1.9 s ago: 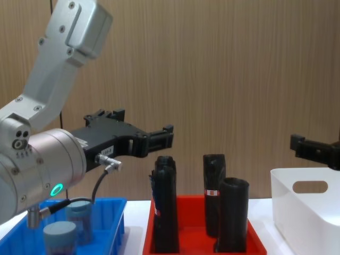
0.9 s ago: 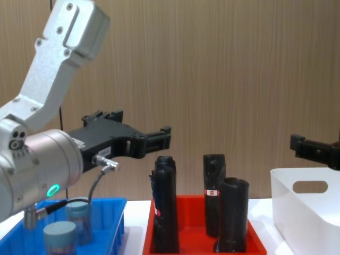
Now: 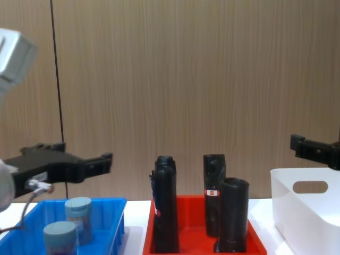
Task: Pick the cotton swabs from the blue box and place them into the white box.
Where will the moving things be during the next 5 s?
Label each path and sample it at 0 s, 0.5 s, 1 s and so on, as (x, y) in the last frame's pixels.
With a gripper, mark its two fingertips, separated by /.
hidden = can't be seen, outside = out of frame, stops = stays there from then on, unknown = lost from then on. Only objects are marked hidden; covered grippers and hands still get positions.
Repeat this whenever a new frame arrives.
cotton swab jar with blue lid: (61, 245) (61, 245) (61, 245) (61, 245) (61, 245) (61, 245) (63, 245) (63, 235) (74, 203) (99, 172) (131, 155)
left gripper: (109, 158)/(62, 147) (76, 184)/(29, 177) (68, 205)/(23, 199) (71, 218)/(27, 211) (78, 228)/(35, 221) (83, 235)/(44, 227) (83, 237)/(54, 230) (80, 224)/(54, 218) (91, 192)/(66, 185) (115, 162)/(90, 153) (145, 144)/(121, 134)

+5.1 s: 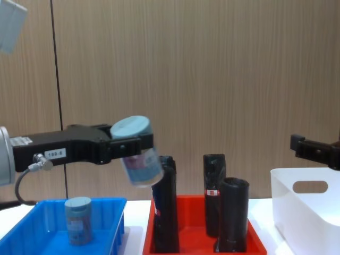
cotton swab jar with blue lid: (138, 152) (168, 154) (181, 159) (183, 162) stops
left gripper: (151, 141)/(127, 131) (181, 141)/(158, 130) (190, 145)/(168, 133) (192, 147)/(171, 135) stops
right gripper: (293, 142)/(339, 133) (293, 142)/(339, 133) (293, 142)/(339, 133) (289, 144)/(337, 135) (276, 159)/(320, 145) (262, 183)/(298, 162) (251, 201)/(280, 175) (238, 202)/(266, 175) (218, 202)/(246, 173) (201, 200)/(231, 170) (184, 198)/(215, 167)

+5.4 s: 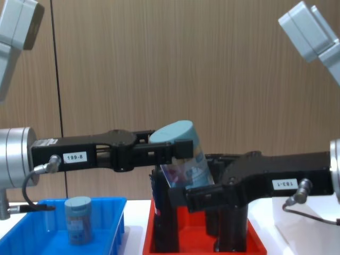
cotton swab jar with blue lid: (183, 163) (183, 163) (184, 160) (202, 156) (229, 149) (284, 137) (329, 142) (339, 178) (339, 220) (339, 229) (339, 229)
left gripper: (192, 149)/(171, 137) (192, 149)/(171, 137) (193, 151)/(172, 137) (193, 152)/(173, 137) (193, 152)/(173, 137) (193, 152)/(173, 137) (193, 152)/(173, 137) (193, 152)/(173, 137) (193, 152)/(173, 137) (198, 156)/(174, 140) (202, 159)/(171, 142)
right gripper: (171, 197)/(202, 164) (170, 190)/(196, 164) (172, 187)/(195, 165) (188, 182)/(210, 162) (214, 175)/(236, 159) (270, 159)/(292, 148) (316, 162)/(333, 153) (332, 183)/(339, 172) (333, 192)/(339, 180) (322, 190)/(339, 179) (305, 180)/(339, 169)

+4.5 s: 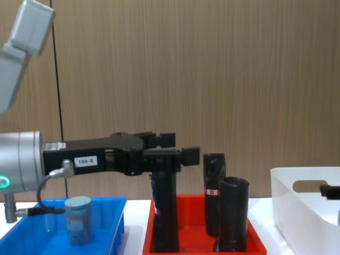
left gripper: (198, 156)/(174, 140) (202, 159)/(171, 142) (201, 158)/(165, 141) (194, 154)/(154, 136) (184, 143)/(140, 127) (173, 133)/(126, 118) (171, 131)/(123, 115) stops
right gripper: (322, 190)/(339, 179) (305, 180)/(339, 169) (295, 161)/(339, 151) (293, 142)/(339, 133) (293, 142)/(339, 133) (293, 142)/(339, 133) (287, 149)/(333, 139) (279, 158)/(323, 148) (269, 170)/(310, 158) (255, 186)/(292, 172) (241, 198)/(276, 183)

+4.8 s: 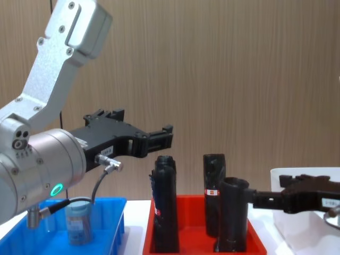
black garbage bag roll: (233, 216) (233, 216) (233, 216) (233, 216) (229, 214) (238, 179) (257, 156) (290, 152) (323, 148) (329, 172) (323, 198)
right gripper: (246, 196)/(282, 181) (233, 202)/(267, 188) (219, 208)/(253, 195) (217, 203)/(243, 192) (217, 197)/(235, 189) (233, 156)/(251, 148) (254, 129)/(272, 123) (284, 126)/(300, 121) (315, 123)/(329, 118) (318, 132)/(337, 127) (308, 143)/(336, 137)

